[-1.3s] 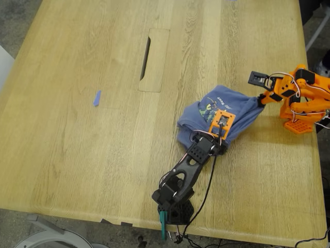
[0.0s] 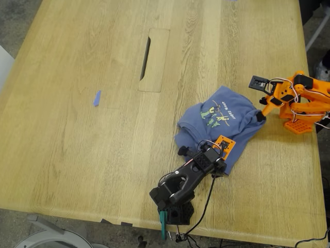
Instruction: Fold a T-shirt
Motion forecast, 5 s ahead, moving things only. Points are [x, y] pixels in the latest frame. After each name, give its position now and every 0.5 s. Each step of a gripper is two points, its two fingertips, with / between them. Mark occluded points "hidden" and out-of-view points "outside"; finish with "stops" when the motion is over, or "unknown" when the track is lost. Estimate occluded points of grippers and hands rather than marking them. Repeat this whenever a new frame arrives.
left gripper: [180, 152]/[214, 175] [188, 141]/[218, 162] [200, 127]/[219, 141] [201, 131]/[206, 132] [196, 132]/[200, 133] [182, 131]/[186, 131] [179, 130]/[182, 129] [197, 127]/[201, 127] [191, 131]/[195, 130] [174, 132]/[177, 131] [152, 142]/[155, 140]
right gripper: [260, 101]/[259, 118] [254, 99]/[254, 114] [230, 108]/[231, 113] [218, 117]/[219, 122] [225, 121]/[227, 126] [239, 117]/[241, 122] [243, 109]/[244, 114] [223, 109]/[225, 113] [229, 120]/[231, 124] [243, 112]/[245, 116] [260, 77]/[259, 82]

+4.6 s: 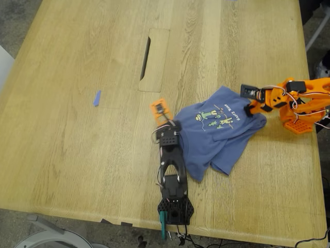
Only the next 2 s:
left gripper: [170, 132]/[173, 131] [149, 145]/[152, 142] [140, 164]/[142, 161] [140, 183]/[141, 180] [139, 193]/[139, 189]
right gripper: [246, 109]/[247, 113] [267, 72]/[267, 76] [295, 64]/[293, 66] [304, 73]/[302, 74] [307, 74]/[304, 74]

